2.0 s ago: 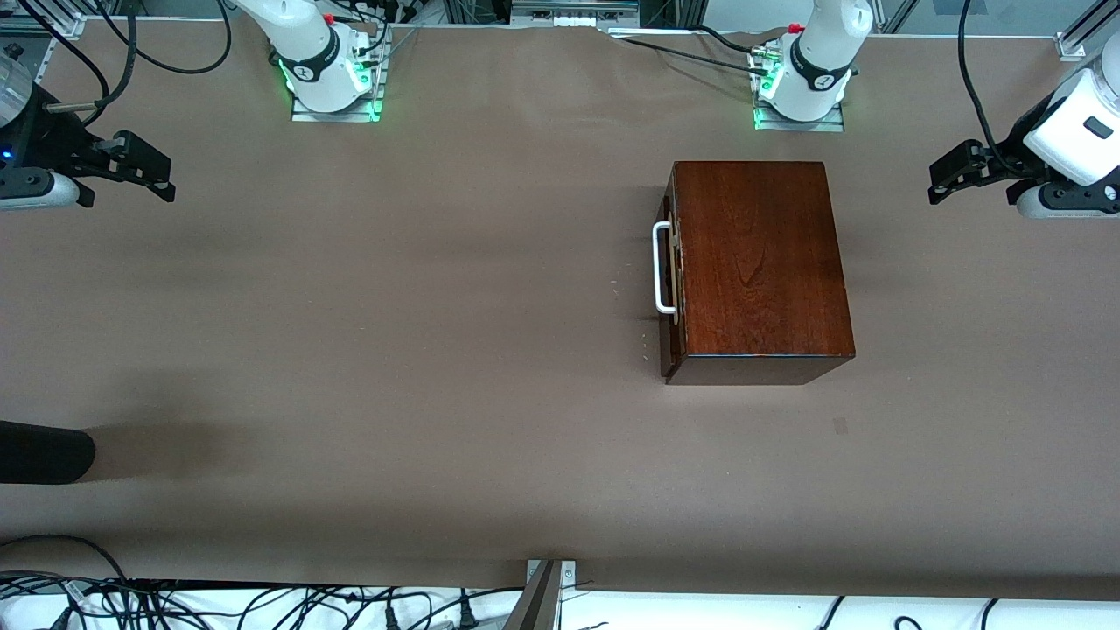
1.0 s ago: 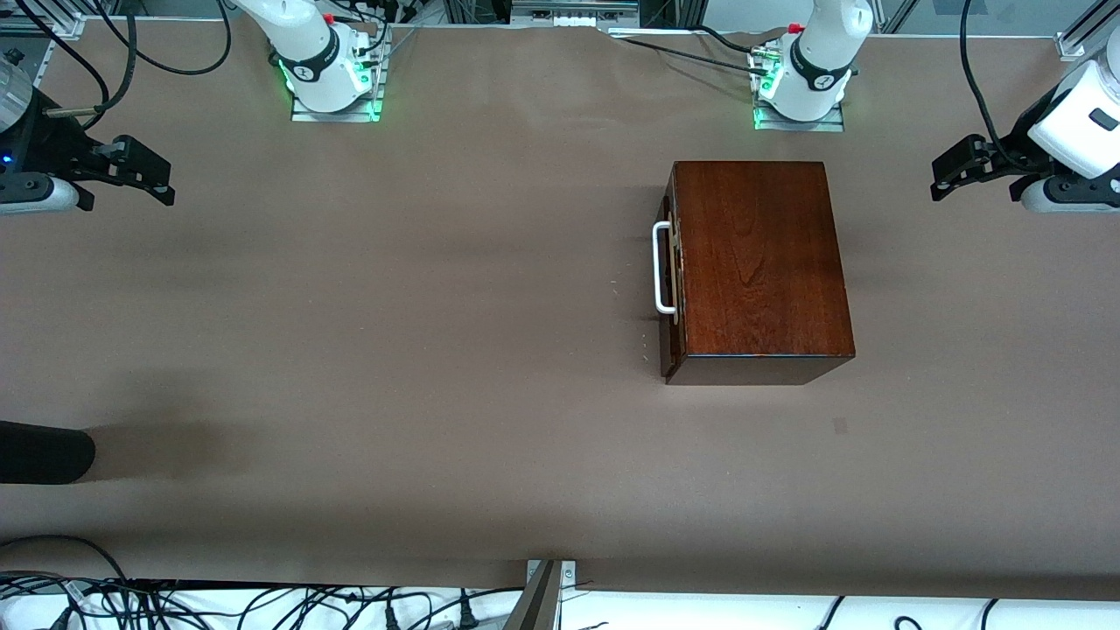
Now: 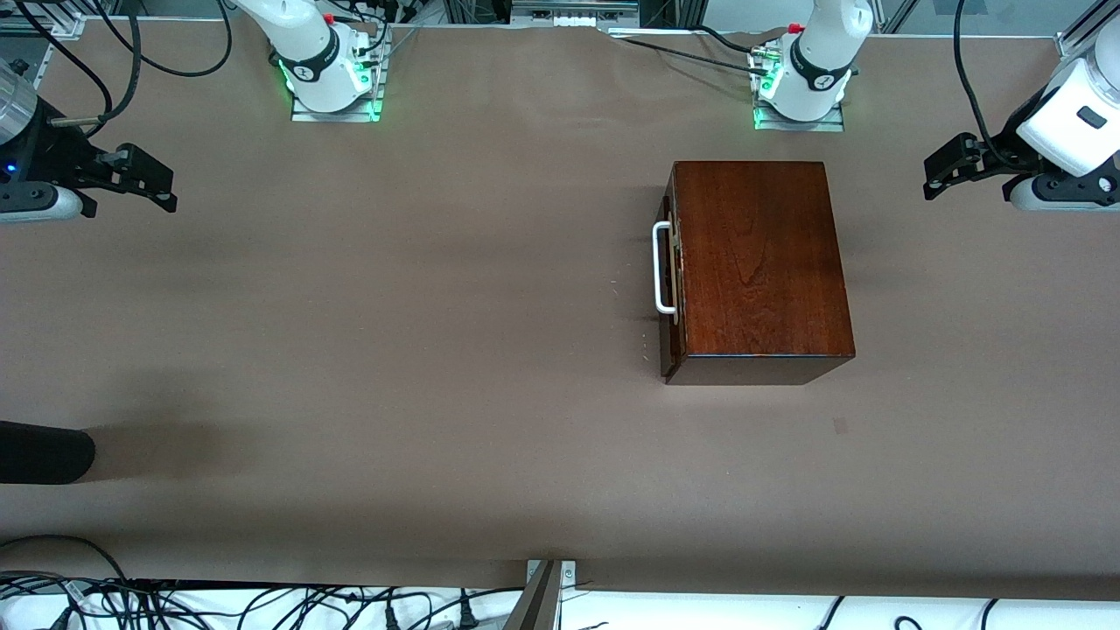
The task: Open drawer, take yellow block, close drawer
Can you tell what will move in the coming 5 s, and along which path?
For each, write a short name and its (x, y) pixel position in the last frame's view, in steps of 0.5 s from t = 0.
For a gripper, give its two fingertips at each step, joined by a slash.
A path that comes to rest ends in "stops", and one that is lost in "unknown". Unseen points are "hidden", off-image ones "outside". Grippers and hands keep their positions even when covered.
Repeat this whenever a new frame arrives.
robot's left gripper: (929, 192)/(1003, 193) (932, 190)/(1007, 191) (931, 190)/(1006, 191) (930, 189)/(1005, 190) (932, 188)/(1007, 189) (913, 187)/(988, 187) (748, 196)/(815, 189) (621, 222)/(678, 214) (594, 236)/(646, 231) (601, 250)/(651, 246) (609, 265)/(658, 261)

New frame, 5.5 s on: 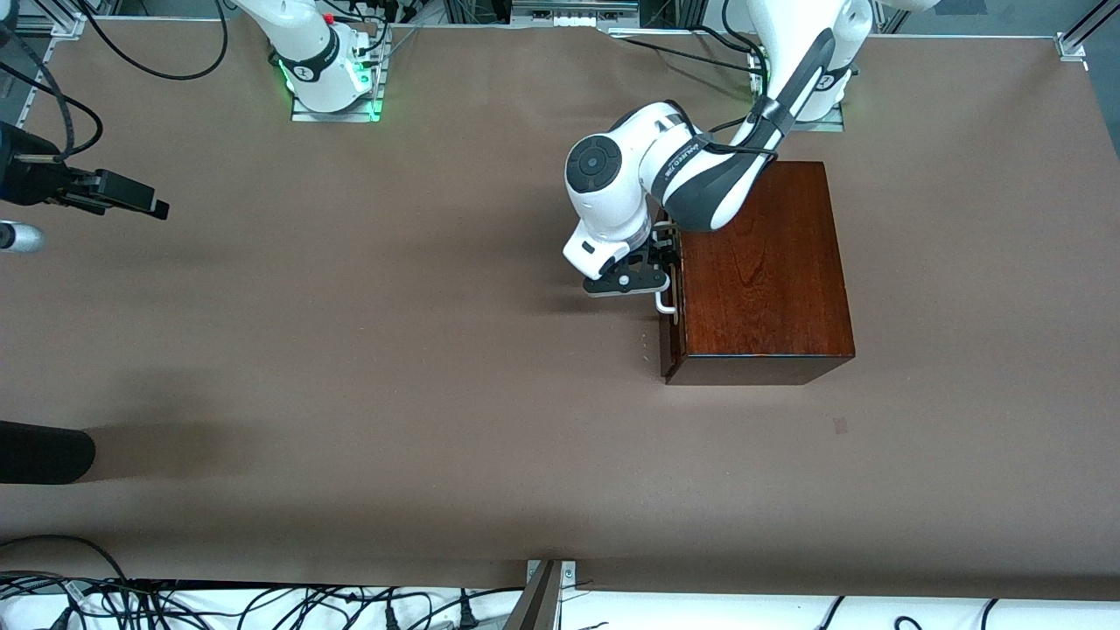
wooden drawer with white handle: (745, 275) (742, 275) (732, 275) (711, 275) (696, 275) (688, 275) (676, 275) (671, 275) stops
yellow block: hidden hidden hidden (680, 256) (666, 256) (659, 256) (648, 256) (643, 256) stops
robot's left gripper: (614, 272)/(663, 267) (607, 273)/(655, 268) (597, 271)/(644, 266) (576, 272)/(623, 265) (561, 274)/(608, 265) (557, 275)/(603, 265) (545, 275)/(591, 265) (537, 274)/(583, 265) stops

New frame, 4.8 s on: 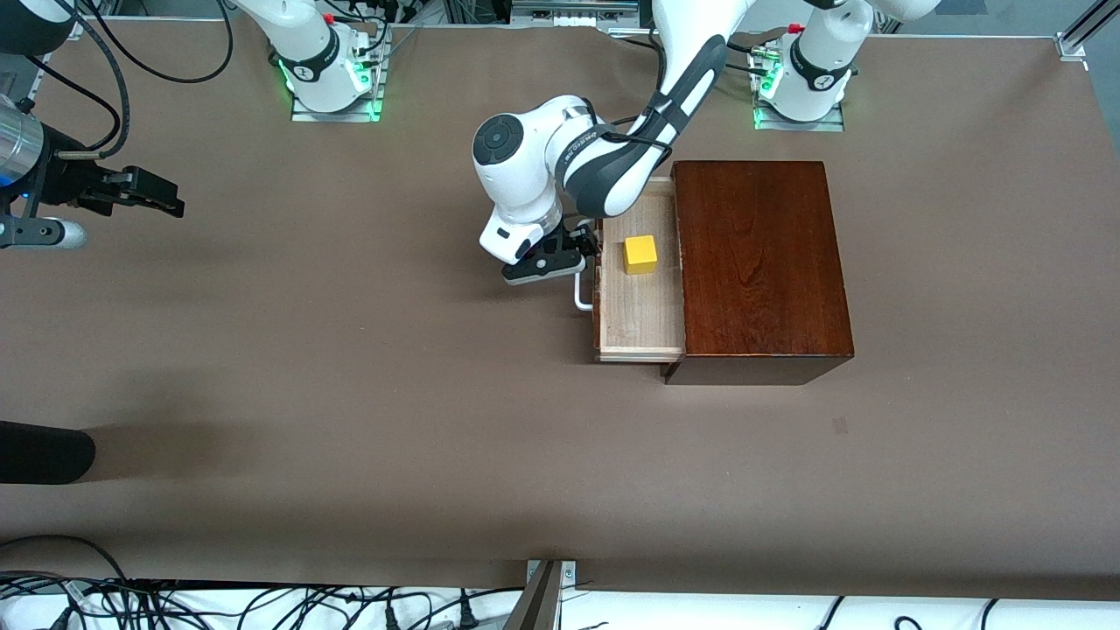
robot's left gripper: (535, 272)/(581, 262) (533, 264)/(579, 254) (518, 246)/(566, 235) (520, 233)/(570, 221) (612, 242)/(672, 225) (776, 209)/(845, 202) (903, 185)/(975, 185) (922, 172)/(995, 174) (925, 171)/(999, 173) (935, 192)/(1009, 193) (932, 204)/(1007, 205)
robot's right gripper: (113, 209)/(179, 210) (113, 209)/(179, 210) (113, 209)/(179, 210) (114, 209)/(179, 211) (124, 211)/(189, 213) (202, 181)/(263, 193) (347, 160)/(401, 185) (493, 181)/(532, 219) (587, 177)/(613, 223) (612, 200)/(630, 247) (628, 204)/(642, 250)

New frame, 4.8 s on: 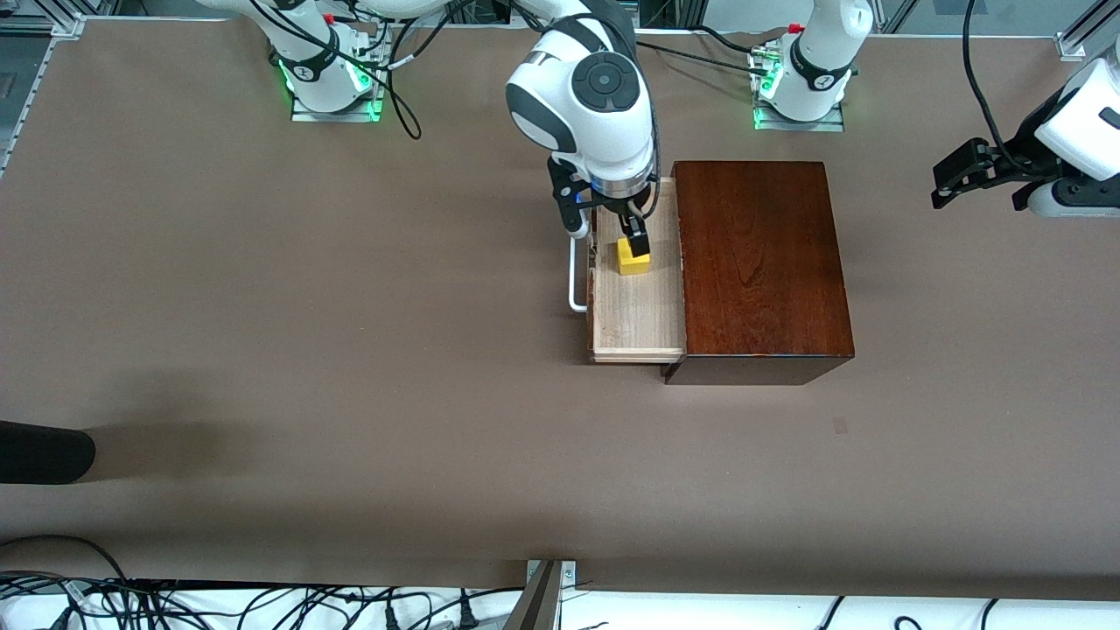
yellow block: (633, 254) (633, 254) (633, 254) (632, 254) (623, 243) (606, 216) (589, 188) (492, 177) (353, 176) (246, 189) (209, 227)
robot's right gripper: (621, 203)/(636, 249) (627, 214)/(640, 259) (626, 222)/(638, 265) (626, 230)/(637, 270) (627, 240)/(634, 265) (632, 238)/(639, 263) (608, 189)/(623, 215) (494, 157)/(524, 177) (327, 165)/(366, 174) (227, 181)/(266, 182) (185, 224)/(223, 225)

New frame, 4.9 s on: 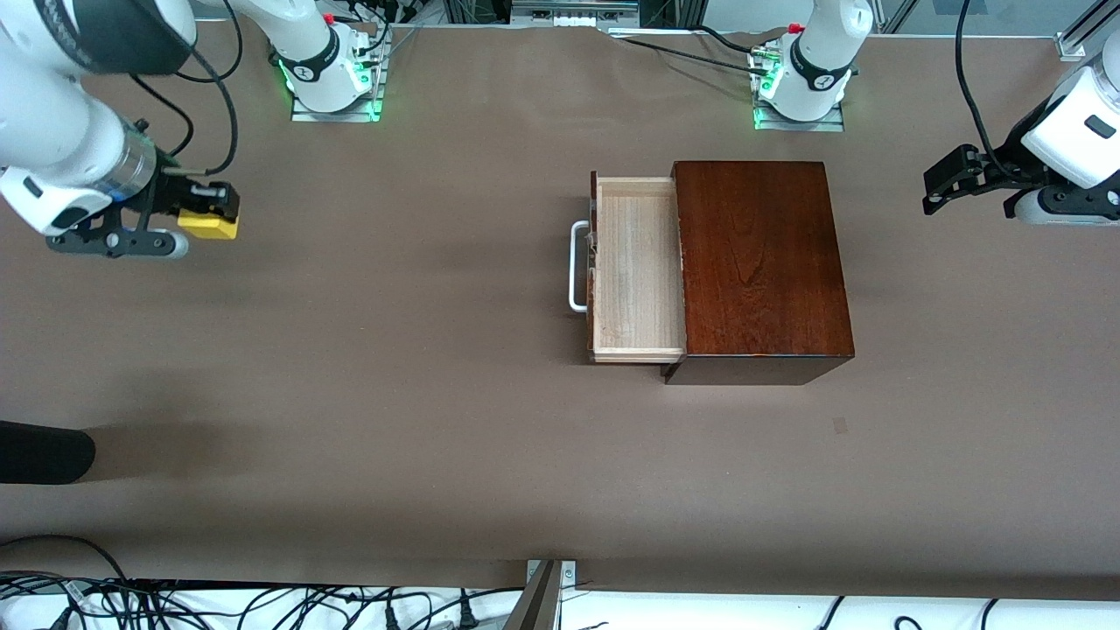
yellow block: (210, 220) (214, 257) (271, 293) (285, 308) (299, 322) stops
robot's left gripper: (928, 207)/(1004, 209) (928, 207)/(1004, 209) (928, 207)/(1004, 209) (920, 216)/(994, 219) (858, 207)/(932, 207) (727, 199)/(794, 187) (611, 197)/(663, 167) (538, 231)/(576, 196) (536, 237)/(547, 226) (550, 249)/(550, 248) (562, 262)/(562, 261)
robot's right gripper: (191, 214)/(230, 216) (194, 251)/(228, 253) (261, 298)/(290, 299) (278, 318)/(305, 320) (276, 319)/(311, 323) (229, 292)/(280, 296) (143, 213)/(204, 212) (127, 185)/(193, 182) stops

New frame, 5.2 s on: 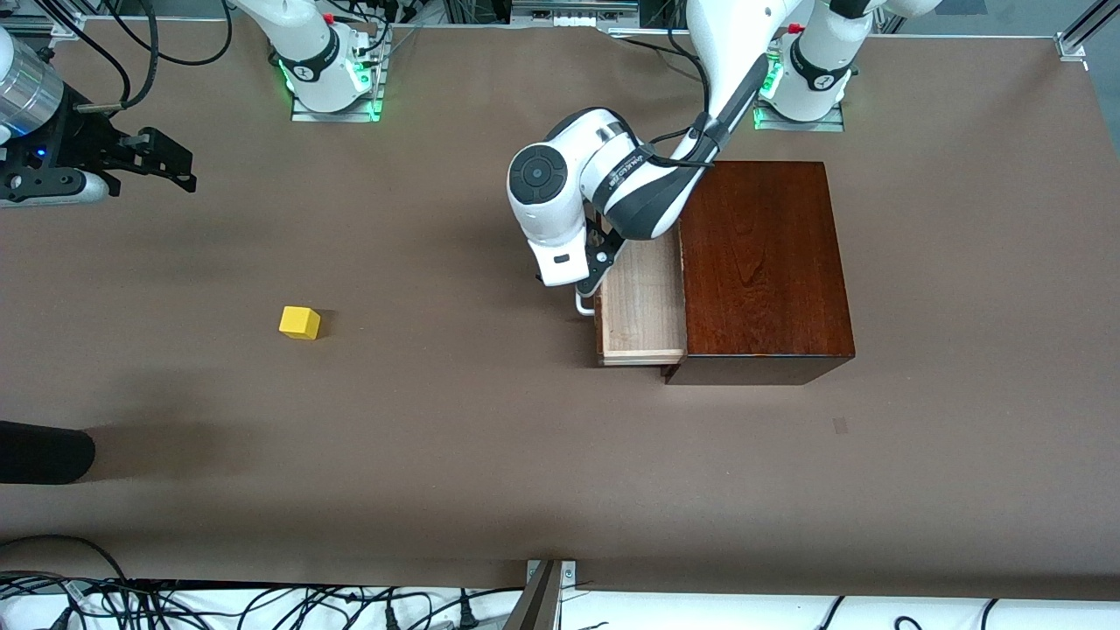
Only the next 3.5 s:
wooden drawer with white handle: (669, 275) (687, 275) (729, 275) (744, 275) stops
robot's left gripper: (567, 265)/(567, 264) (584, 264)/(585, 264) (617, 265)/(617, 265) (647, 274)/(647, 274) (622, 244)/(635, 230) (691, 233)/(739, 202) (804, 205)/(865, 187) (876, 190)/(945, 184)
robot's right gripper: (121, 190)/(190, 186) (122, 197)/(192, 194) (144, 208)/(212, 204) stops

